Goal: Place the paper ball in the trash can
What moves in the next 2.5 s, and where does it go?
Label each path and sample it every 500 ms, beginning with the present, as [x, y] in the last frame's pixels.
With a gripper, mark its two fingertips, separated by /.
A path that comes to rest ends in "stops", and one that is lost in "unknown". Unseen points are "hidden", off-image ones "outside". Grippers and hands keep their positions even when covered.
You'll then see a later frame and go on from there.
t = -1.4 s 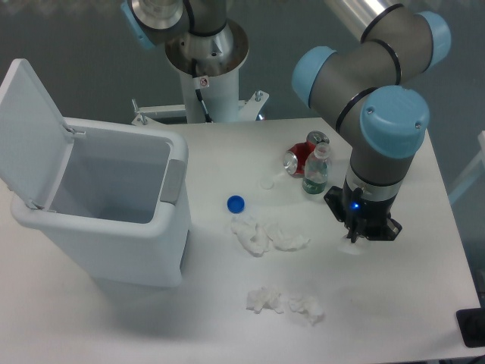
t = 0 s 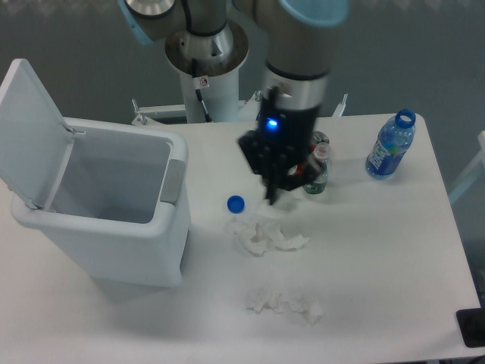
gripper: [275, 196]/[275, 196] [165, 189]/[165, 189] [142, 184]/[108, 155] [159, 169]/[117, 141] [302, 173]/[255, 152] [358, 223]/[318, 197]

